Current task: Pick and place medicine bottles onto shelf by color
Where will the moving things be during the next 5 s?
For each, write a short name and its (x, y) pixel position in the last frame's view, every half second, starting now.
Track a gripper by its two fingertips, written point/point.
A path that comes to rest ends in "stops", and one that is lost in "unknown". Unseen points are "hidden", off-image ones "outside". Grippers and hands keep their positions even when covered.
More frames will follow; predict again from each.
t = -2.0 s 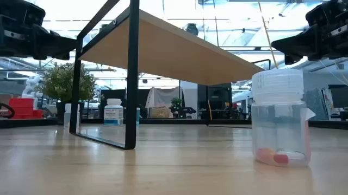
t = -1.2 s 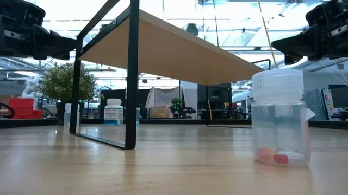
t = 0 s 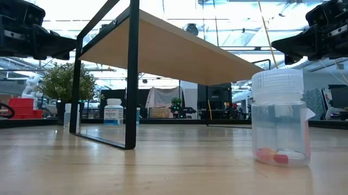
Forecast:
robot's left gripper: (81, 44)/(79, 44) (81, 44)/(79, 44) (81, 44)/(79, 44) (81, 44)/(79, 44) (81, 44)/(79, 44) (81, 44)/(79, 44) (81, 44)/(79, 44) (81, 40)/(79, 39) (81, 5)/(81, 4) outside outside

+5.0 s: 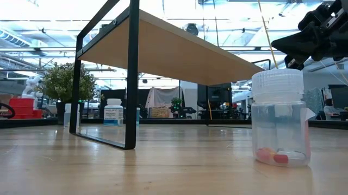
robot's left gripper: outside (105, 0)/outside (105, 1)/outside outside (102, 3)/(102, 2) (108, 17)/(107, 17) (116, 4)/(115, 4) outside (119, 3)/(119, 2) (123, 10)/(122, 9) (123, 10)/(122, 9)
robot's right gripper: (273, 47)/(273, 47) (274, 21)/(274, 21) outside (244, 14)/(244, 14) (236, 12)/(236, 12) (242, 3)/(242, 3) outside outside outside outside outside

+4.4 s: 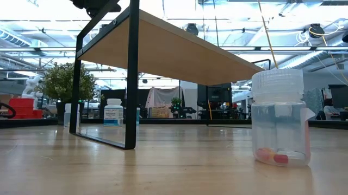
amber pill bottle with label: hidden hidden hidden hidden hidden hidden (337, 69) (291, 32) (247, 10) (216, 3) (196, 4)
robot's right gripper: outside outside outside outside outside outside outside (297, 13)/(289, 36) outside/(247, 16) outside outside/(203, 4)

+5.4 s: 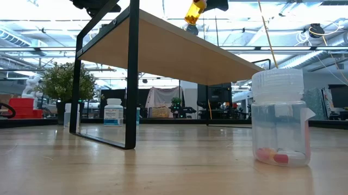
robot's left gripper: (122, 10)/(122, 10) (122, 10)/(122, 10) (122, 11)/(122, 10) (122, 11)/(122, 10) (122, 10)/(122, 10) (122, 10)/(122, 10) (122, 10)/(122, 10) (122, 11)/(122, 11) (100, 11)/(99, 9) (39, 30)/(24, 20) (3, 63)/outside
robot's right gripper: (197, 5)/(201, 15) (203, 21)/(208, 27) (200, 45)/(206, 49) (203, 50)/(209, 54) (209, 59)/(214, 63) (209, 59)/(215, 63) (209, 54)/(215, 59) (208, 24)/(214, 33) outside outside outside

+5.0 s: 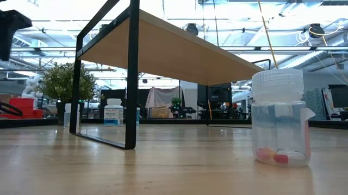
amber pill bottle: hidden hidden hidden hidden hidden hidden hidden (156, 7) (162, 6) stops
robot's left gripper: (3, 63)/outside outside outside outside outside outside outside outside (159, 2)/outside outside outside
robot's right gripper: outside outside outside outside outside outside outside outside outside/(168, 9) (159, 4)/(165, 14) (160, 6)/(164, 13)

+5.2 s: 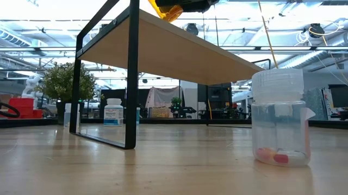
amber pill bottle: (164, 5) (175, 4) (203, 4) (225, 13) (232, 36) (237, 48) (237, 48) (236, 53) stops
robot's right gripper: (160, 6)/(164, 12) (167, 1)/(170, 9) outside/(198, 4) (223, 20)/(227, 27) (228, 48)/(235, 52) (230, 51)/(236, 54) (231, 54)/(237, 57) (229, 57)/(236, 60) (229, 57)/(237, 60) (230, 49)/(238, 53) (238, 27)/(244, 33)

